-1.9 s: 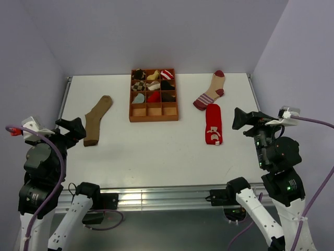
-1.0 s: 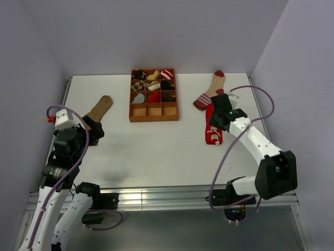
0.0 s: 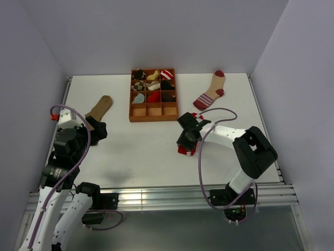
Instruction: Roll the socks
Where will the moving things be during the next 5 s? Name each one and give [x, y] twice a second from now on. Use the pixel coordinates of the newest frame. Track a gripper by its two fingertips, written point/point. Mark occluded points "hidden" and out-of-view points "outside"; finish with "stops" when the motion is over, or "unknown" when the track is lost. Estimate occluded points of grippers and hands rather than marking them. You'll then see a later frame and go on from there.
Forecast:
red sock with white pattern: [191, 134] [175, 142] [170, 142] [164, 143] [161, 143] [162, 144] [170, 149] stops
robot's left gripper: [86, 130]/[104, 123] [86, 129]/[104, 122] [90, 128]/[107, 122] [92, 126]/[109, 120] [94, 128]/[110, 121] [95, 129]/[111, 122] [97, 130]/[113, 123] [97, 129]/[113, 123] [97, 131]/[113, 124] [98, 132]/[113, 125] [99, 133]/[114, 126]
robot's right gripper: [179, 145]/[184, 148] [172, 141]/[177, 141] [169, 152]/[172, 151] [155, 157]/[164, 152] [160, 148]/[167, 143] [166, 135]/[171, 133] [176, 142]/[183, 141] [154, 158]/[166, 150] [154, 171]/[161, 163] [154, 168]/[160, 161] [154, 166]/[155, 165]

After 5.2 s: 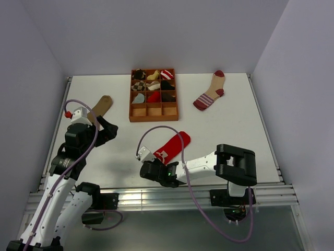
red sock with white pattern: [169, 150] [170, 151] [171, 152] [172, 152] [173, 151] [173, 151] [174, 150] [175, 149] [177, 149] [177, 151] [177, 154]
robot's left gripper: [101, 134]/[117, 127] [110, 136]/[124, 130] [121, 143]/[133, 137] [133, 154]/[144, 149] [140, 161]/[148, 157] [148, 157]/[152, 155] [153, 155]/[155, 154] [155, 154]/[155, 154] [155, 155]/[155, 155] [149, 156]/[153, 154] [142, 159]/[153, 155]
robot's right gripper: [155, 166]/[155, 166] [157, 165]/[157, 165] [159, 166]/[159, 166] [158, 166]/[158, 166] [158, 163]/[158, 163] [158, 162]/[158, 162] [158, 161]/[158, 161] [159, 157]/[162, 157] [159, 162]/[162, 161] [159, 162]/[159, 162] [162, 165]/[162, 165]

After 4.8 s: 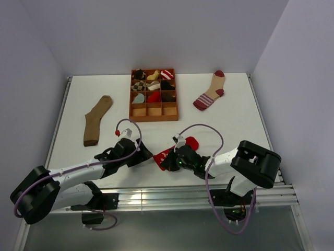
red sock with white pattern: [176, 153] [177, 155] [177, 155] [175, 151] [170, 143] [169, 141] [169, 140] [169, 140] [166, 143] stops
robot's left gripper: [141, 159]/[152, 154] [149, 159]/[155, 156] [156, 159]/[158, 158] [154, 151]/[154, 151] [150, 148]/[150, 148] [151, 147]/[151, 147] [151, 148]/[151, 148] [147, 148]/[150, 147] [139, 148]/[149, 142] [141, 155]/[149, 149] [145, 152]/[150, 149]
robot's right gripper: [161, 164]/[161, 164] [162, 166]/[162, 166] [162, 166]/[162, 166] [158, 159]/[158, 159] [160, 153]/[163, 152] [156, 157]/[161, 153] [156, 158]/[160, 155] [157, 157]/[157, 157] stops

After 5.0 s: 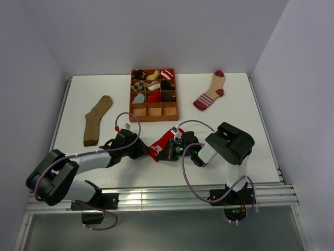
red sock with white pattern: [166, 144] [166, 144] [168, 143] [170, 144] [170, 146] [171, 147] [171, 149] [172, 150] [172, 150] [168, 149] [166, 148]
robot's left gripper: [146, 152]/[150, 149] [150, 149]/[150, 149] [150, 148]/[150, 148] [149, 150]/[149, 150] [149, 151]/[151, 151] [143, 151]/[150, 146] [147, 154]/[153, 149] [152, 153]/[156, 150] [156, 151]/[156, 151] [151, 150]/[151, 150] [147, 148]/[147, 148]
robot's right gripper: [156, 158]/[156, 158] [156, 157]/[158, 157] [153, 156]/[159, 153] [151, 159]/[156, 156] [156, 159]/[156, 159] [161, 160]/[161, 160] [160, 161]/[160, 161] [160, 162]/[160, 162] [158, 161]/[159, 161] [162, 156]/[168, 156] [158, 153]/[165, 151]

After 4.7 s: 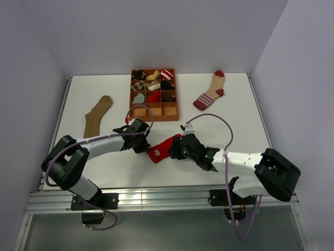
red sock with white pattern: [166, 148] [166, 148] [165, 148] [164, 148] [161, 146] [158, 148] [158, 148] [158, 148] [158, 148] [158, 147] [160, 145]
robot's left gripper: [149, 149]/[149, 149] [146, 149]/[146, 149] [145, 150]/[145, 150] [145, 150]/[145, 150] [142, 152]/[142, 152] [138, 152]/[143, 148] [136, 153]/[144, 148] [140, 156]/[146, 151] [141, 158]/[147, 152] [142, 157]/[146, 154] [147, 153]/[149, 151]
robot's right gripper: [168, 151]/[173, 151] [150, 157]/[158, 153] [145, 162]/[152, 158] [149, 159]/[153, 158] [153, 159]/[153, 159] [152, 162]/[152, 162] [153, 162]/[153, 162] [153, 161]/[153, 161] [154, 160]/[154, 160] [154, 160]/[154, 160] [157, 156]/[159, 156]

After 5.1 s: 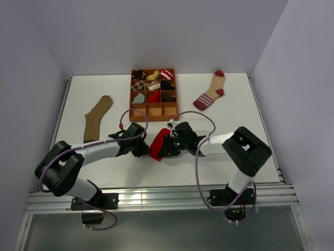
red sock with white pattern: [161, 144] [164, 145] [166, 145] [167, 146] [168, 147] [167, 147] [166, 146] [166, 145] [166, 145] stops
robot's left gripper: [147, 152]/[150, 150] [148, 149]/[151, 148] [149, 149]/[152, 148] [147, 149]/[153, 148] [138, 140]/[149, 132] [142, 148]/[152, 140] [147, 151]/[156, 145] [153, 147]/[154, 146] stops
robot's right gripper: [158, 156]/[161, 156] [158, 157]/[165, 152] [149, 157]/[156, 151] [154, 157]/[154, 157] [160, 158]/[160, 158] [161, 157]/[161, 157] [160, 157]/[160, 157] [159, 156]/[159, 156] [163, 153]/[169, 151] [152, 153]/[160, 148] [157, 155]/[161, 153]

